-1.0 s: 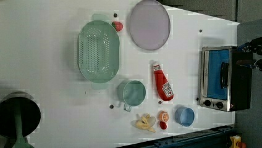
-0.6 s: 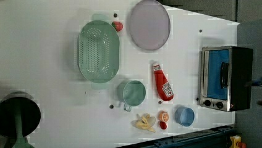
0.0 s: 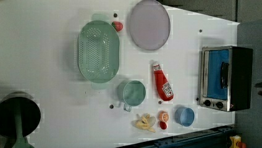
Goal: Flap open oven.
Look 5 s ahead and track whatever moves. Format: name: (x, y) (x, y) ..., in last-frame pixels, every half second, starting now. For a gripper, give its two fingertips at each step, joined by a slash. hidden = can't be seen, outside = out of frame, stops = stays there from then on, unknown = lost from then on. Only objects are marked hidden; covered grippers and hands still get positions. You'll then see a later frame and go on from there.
blue oven door with black handle: (217, 75) (217, 75) (217, 75) (217, 75) (217, 75) (217, 75) (217, 75) (212, 75) (204, 74) (196, 74) (196, 74)
robot gripper: (257, 94)/(257, 86) (247, 88)/(247, 85) (246, 78)/(246, 76) (237, 75)/(237, 74) (227, 77)/(227, 76) (223, 78)/(223, 76) (221, 78)/(221, 76) (213, 77)/(213, 75) (199, 77)/(199, 75) (185, 79)/(185, 77) (189, 73)/(189, 71)

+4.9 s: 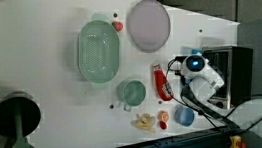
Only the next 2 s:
robot gripper: (187, 75)/(187, 73) (196, 66)/(194, 63) (213, 68)/(215, 66) (241, 83)/(241, 81) (245, 83)/(245, 81)

